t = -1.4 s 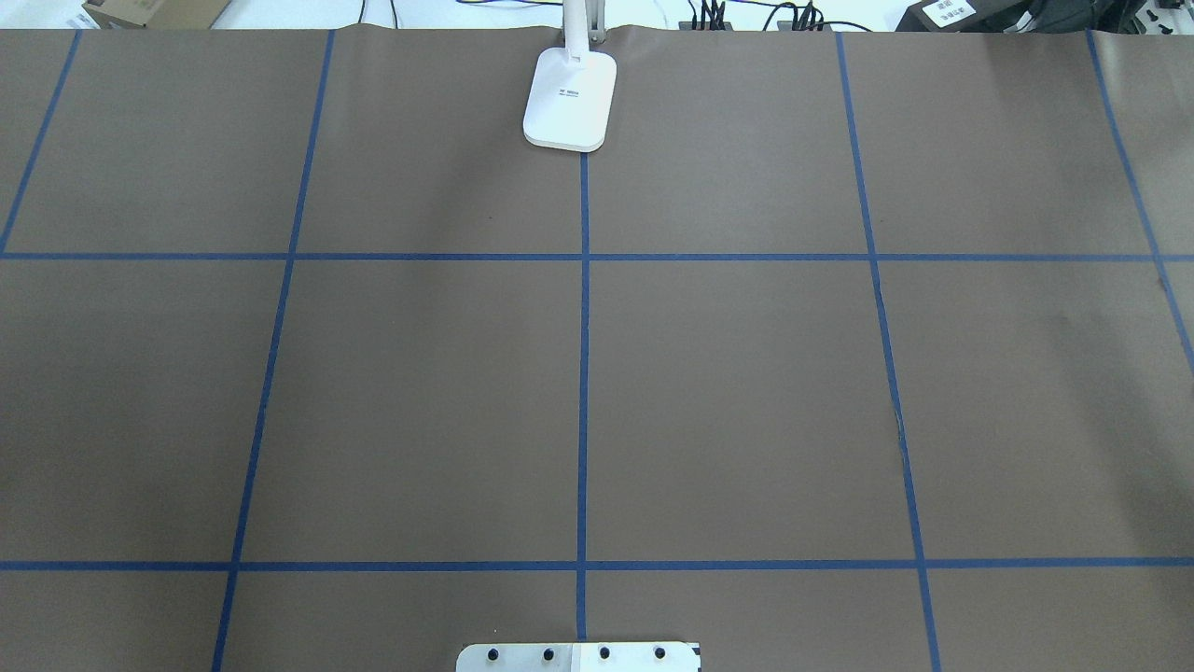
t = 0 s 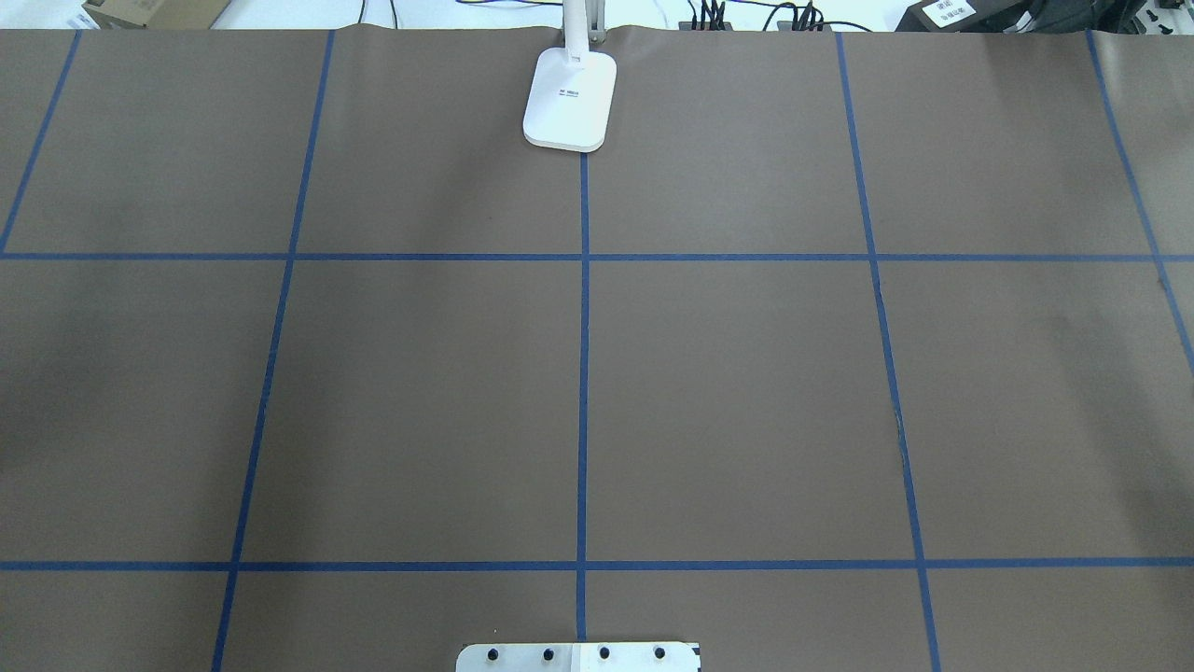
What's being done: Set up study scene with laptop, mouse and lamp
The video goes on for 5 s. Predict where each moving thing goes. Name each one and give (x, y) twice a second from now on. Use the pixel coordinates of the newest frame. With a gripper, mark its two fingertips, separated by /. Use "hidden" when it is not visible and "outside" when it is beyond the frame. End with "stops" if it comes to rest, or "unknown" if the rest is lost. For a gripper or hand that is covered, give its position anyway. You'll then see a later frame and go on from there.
open grey laptop: hidden hidden hidden (111, 288) (245, 278) (345, 289) (398, 297) (412, 290) (421, 280) (429, 271) (431, 266)
robot's left gripper: outside outside outside outside (130, 135)/(132, 131) (278, 155)/(279, 151) (343, 166)/(344, 163) (370, 149)/(371, 146) (377, 137)/(378, 134) (395, 128)/(396, 125) (401, 125)/(402, 122)

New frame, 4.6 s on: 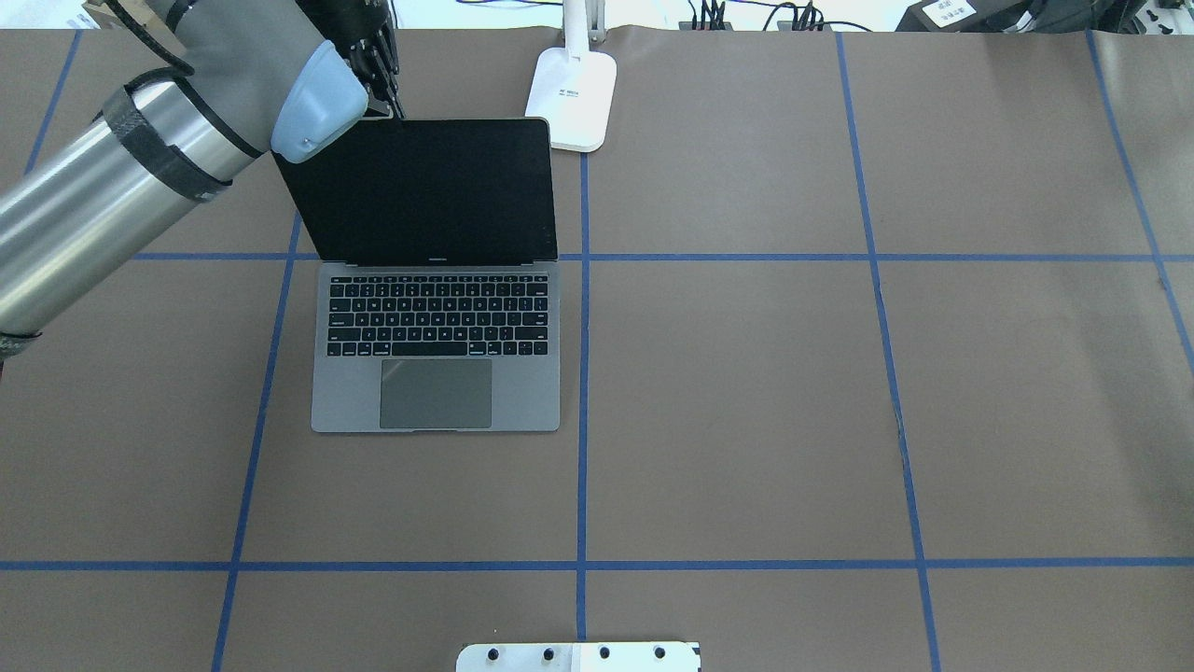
robot's left gripper: (397, 127)/(398, 125) (401, 124)/(402, 122) (402, 122)/(403, 119) (386, 129)/(396, 89) (288, 150)/(312, 78) (175, 199)/(232, 129) (85, 247)/(174, 199) (28, 272)/(130, 255) (16, 271)/(119, 258) (21, 263)/(124, 251) (29, 256)/(131, 244)

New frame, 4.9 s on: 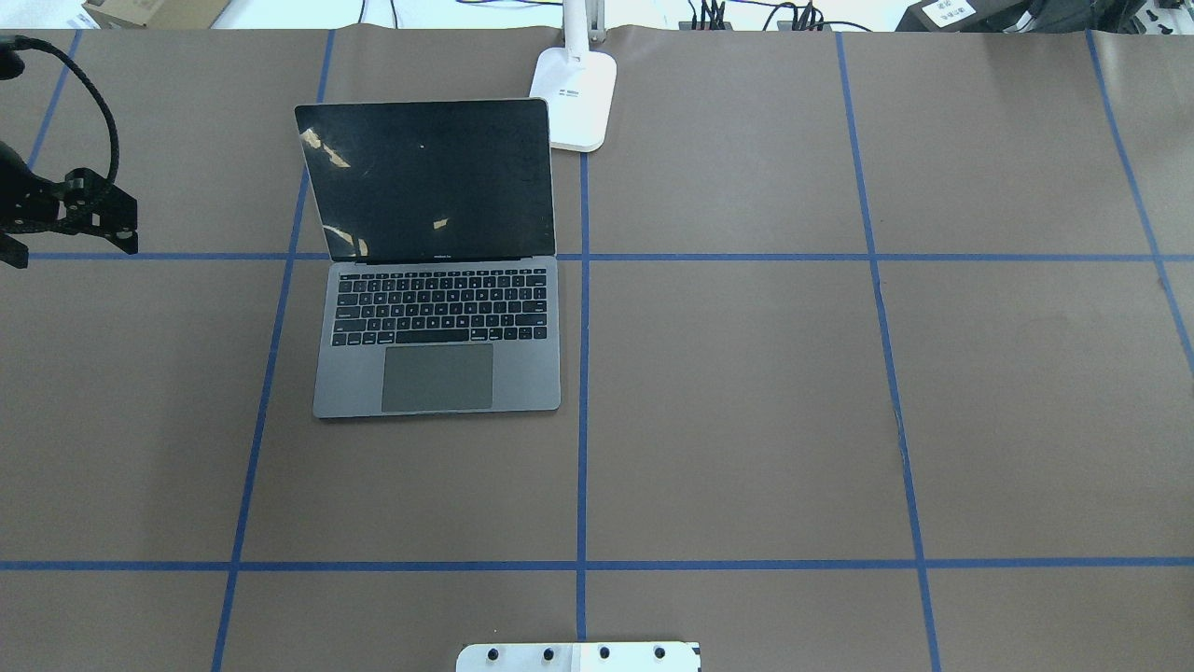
black mouse pad: hidden hidden hidden hidden (1185, 573) (1147, 477) (1033, 437) (904, 410) (830, 397) (783, 391) (750, 385)
robot's left gripper: (28, 257)/(130, 245) (30, 255)/(133, 243) (33, 253)/(136, 241) (37, 255)/(139, 241) (41, 256)/(143, 241) (44, 256)/(145, 241) (47, 254)/(147, 239) (49, 254)/(148, 239) (51, 253)/(150, 238) (64, 245)/(160, 231) (66, 243)/(161, 229)
robot's right gripper: outside outside outside outside outside outside (1093, 370)/(1093, 370) (926, 364)/(926, 364) (814, 363)/(814, 363) (745, 338)/(745, 338) (699, 326)/(699, 326)

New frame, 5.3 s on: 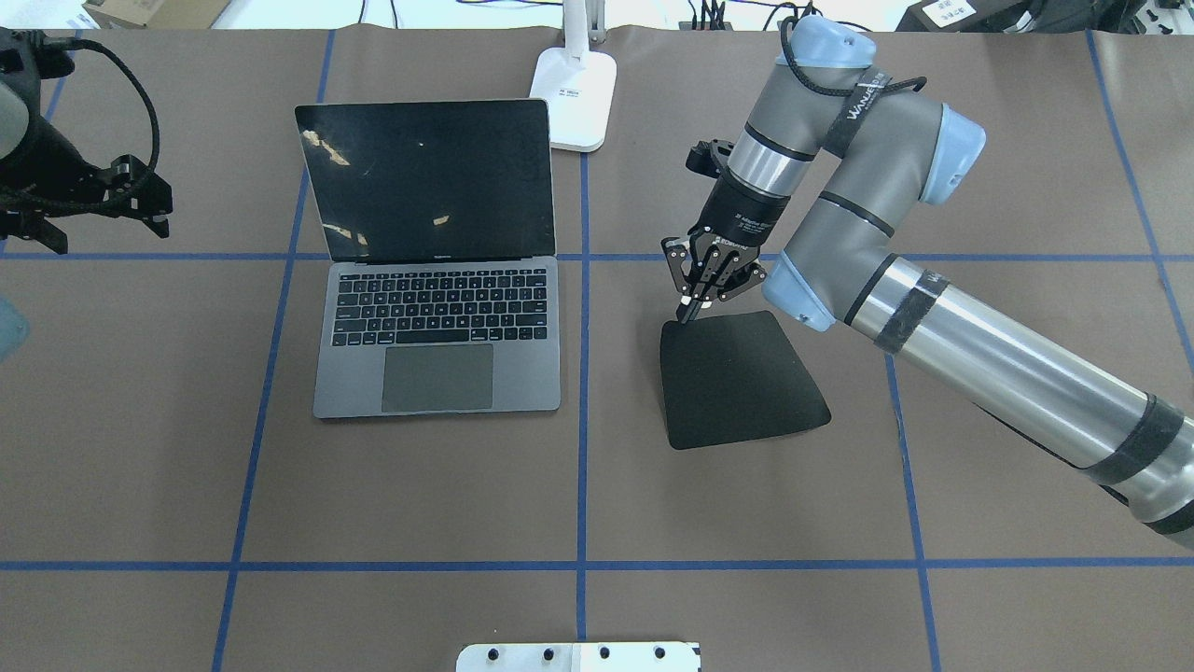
black mouse pad: (739, 381) (725, 372) (715, 367) (706, 362) (697, 357) (701, 361) (703, 364) (708, 368) (722, 379) stops
robot's right gripper: (684, 319)/(684, 319) (665, 309)/(665, 309) (666, 304)/(666, 304) (666, 299)/(666, 299) (651, 293)/(651, 293) (658, 297)/(658, 297) (663, 300)/(663, 300) (664, 304)/(665, 305) (662, 292)/(701, 316) (636, 265)/(693, 301) (606, 247)/(666, 283)

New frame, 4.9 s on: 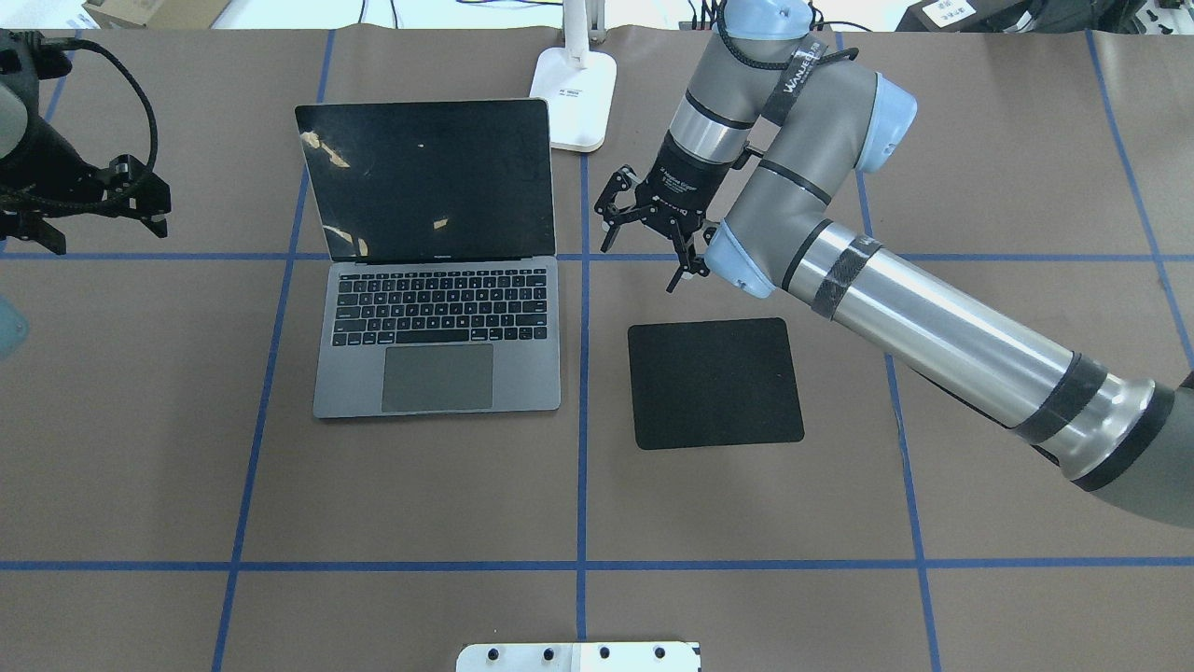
robot's left gripper: (65, 244)/(159, 229) (61, 246)/(156, 233) (4, 301)/(94, 288) outside/(4, 372) outside outside outside outside outside outside outside
robot's right gripper: (611, 250)/(670, 286) (625, 208)/(685, 246) (737, 135)/(797, 177) (875, 115)/(937, 148) (976, 166)/(1039, 184) (1027, 234)/(1088, 241) (1038, 258)/(1100, 263) (1030, 265)/(1092, 270) (1020, 271)/(1082, 275) stops

